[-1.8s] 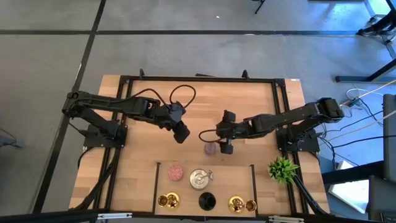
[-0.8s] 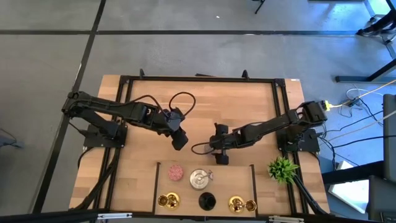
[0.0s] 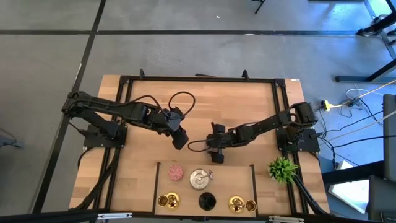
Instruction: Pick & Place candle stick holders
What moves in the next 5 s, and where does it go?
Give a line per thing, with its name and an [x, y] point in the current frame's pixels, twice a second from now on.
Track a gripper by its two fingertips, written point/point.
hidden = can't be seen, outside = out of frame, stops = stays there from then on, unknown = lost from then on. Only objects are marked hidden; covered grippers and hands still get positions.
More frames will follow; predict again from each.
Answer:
purple patterned candle tin: hidden hidden hidden [218, 131] [228, 145] hidden hidden hidden hidden [238, 176] [238, 176]
robot's left gripper: [185, 132]/[185, 132] [185, 132]/[185, 132] [185, 132]/[185, 132] [185, 131]/[185, 131] [185, 132]/[185, 132] [185, 135]/[185, 135] [184, 133]/[184, 133] [179, 119]/[179, 119] stops
robot's right gripper: [208, 152]/[209, 139] [207, 150]/[209, 137] [207, 148]/[210, 138] [216, 138]/[220, 127] [229, 146]/[229, 134] [235, 169]/[234, 155] [241, 182]/[238, 167] [242, 186]/[238, 172] [243, 189]/[238, 172] stops

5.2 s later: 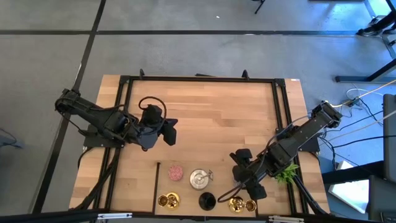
robot's left gripper: [177, 120]/[178, 120] [177, 121]/[177, 121] [177, 121]/[177, 121] [178, 128]/[178, 128] [178, 147]/[178, 147] [174, 158]/[174, 158] [179, 173]/[179, 173] [182, 179]/[182, 179] [182, 181]/[182, 181] [186, 185]/[186, 185] [190, 183]/[190, 183]
robot's right gripper: [243, 189]/[237, 172] [241, 187]/[237, 170] [239, 184]/[235, 167] [237, 181]/[233, 163] [228, 165]/[229, 147] [215, 161]/[219, 143] [214, 163]/[219, 147] [223, 164]/[232, 152] [221, 168]/[229, 155] [223, 167]/[231, 156] [225, 168]/[233, 157]

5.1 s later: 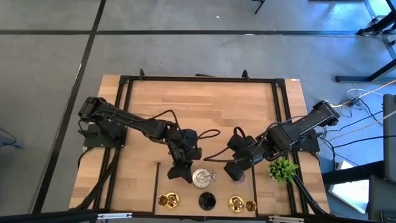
silver candlestick holder: [203, 178] [205, 177] [208, 177] [211, 176] stops
robot's left gripper: [191, 182]/[190, 182] [193, 179]/[193, 179] [196, 179]/[196, 179] [199, 175]/[199, 175] [198, 166]/[198, 166] [201, 145]/[201, 145] stops
robot's right gripper: [225, 168]/[233, 157] [225, 169]/[234, 157] [226, 169]/[235, 157] [231, 169]/[240, 158] [232, 170]/[241, 158] [231, 171]/[240, 160] [232, 171]/[241, 161] [234, 170]/[243, 160] [238, 163]/[247, 154] [252, 174]/[253, 172] [250, 183]/[250, 182]

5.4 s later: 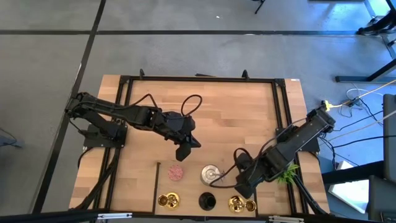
robot's left gripper: [200, 146]/[200, 146] [200, 146]/[200, 146] [200, 145]/[200, 145] [200, 145]/[200, 145] [200, 146]/[200, 146] [200, 146]/[200, 146] [200, 146]/[200, 146] [200, 147]/[200, 147] [199, 146]/[199, 146] [198, 134]/[198, 134] [199, 112]/[199, 112]
robot's right gripper: [249, 180]/[249, 180] [247, 178]/[247, 178] [245, 177]/[245, 177] [240, 178]/[240, 178] [239, 176]/[239, 176] [239, 174]/[239, 174] [240, 174]/[240, 174] [239, 174]/[239, 174] [239, 170]/[239, 170] [225, 176]/[225, 176] [232, 160]/[232, 160]

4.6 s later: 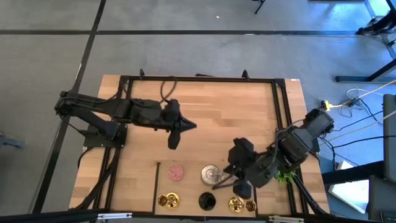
robot's left gripper: [197, 127]/[197, 127] [202, 108]/[202, 108] [204, 95]/[204, 95] [200, 89]/[200, 89] [199, 88]/[199, 88] [199, 87]/[199, 87] [199, 90]/[199, 90] [199, 90]/[199, 90] [199, 93]/[199, 93] [205, 102]/[205, 102] [190, 117]/[190, 117]
robot's right gripper: [225, 172]/[225, 172] [239, 153]/[239, 153] [253, 146]/[253, 146] [260, 142]/[260, 142] [272, 123]/[272, 123] [261, 129]/[261, 129] [254, 135]/[254, 135] [249, 130]/[249, 130] stops

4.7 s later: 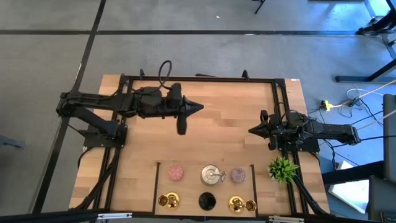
robot's left gripper: [204, 106]/[204, 106] [177, 113]/[177, 113] [158, 117]/[158, 117] [150, 122]/[150, 122] [154, 125]/[154, 125] [158, 127]/[158, 127] [160, 133]/[160, 133] stops

